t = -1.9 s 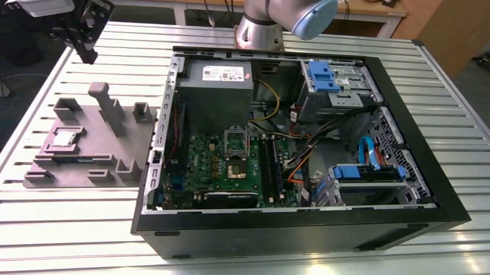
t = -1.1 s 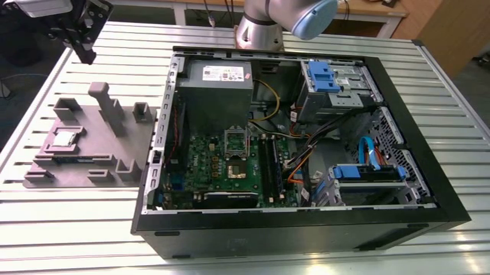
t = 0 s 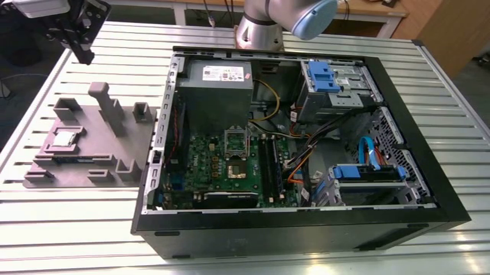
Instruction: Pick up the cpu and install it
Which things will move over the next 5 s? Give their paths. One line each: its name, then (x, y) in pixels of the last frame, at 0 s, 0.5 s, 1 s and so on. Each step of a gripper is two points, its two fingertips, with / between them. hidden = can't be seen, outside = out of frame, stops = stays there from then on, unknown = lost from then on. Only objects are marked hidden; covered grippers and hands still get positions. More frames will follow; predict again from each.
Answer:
gripper: (92, 60)/(92, 60) (91, 60)/(91, 60) (90, 60)/(90, 60) (89, 60)/(89, 60) (89, 60)/(89, 60) (88, 61)/(88, 61) (85, 61)/(85, 61) (80, 61)/(80, 61) (75, 61)/(75, 61) stops

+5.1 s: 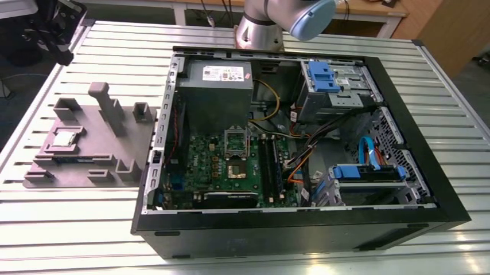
gripper: (71, 61)/(71, 61) (69, 61)/(69, 61) (65, 60)/(64, 60) (59, 60)/(59, 60) (58, 60)/(58, 60) stops

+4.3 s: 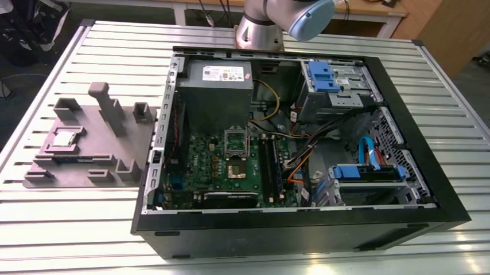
gripper: (56, 60)/(56, 60) (55, 60)/(55, 60) (55, 60)/(55, 60) (54, 60)/(54, 60) (51, 60)/(51, 60) (49, 60)/(49, 60) (48, 60)/(48, 60) (47, 60)/(47, 60) stops

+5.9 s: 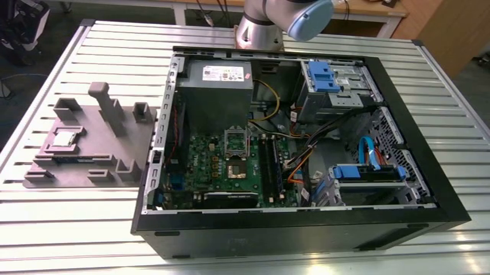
gripper: (40, 60)/(40, 60) (38, 60)/(38, 60) (37, 60)/(36, 60) (35, 60)/(35, 60) (32, 60)/(32, 60) (29, 60)/(29, 60) (24, 59)/(24, 59) (21, 59)/(21, 59) (20, 59)/(20, 59) stops

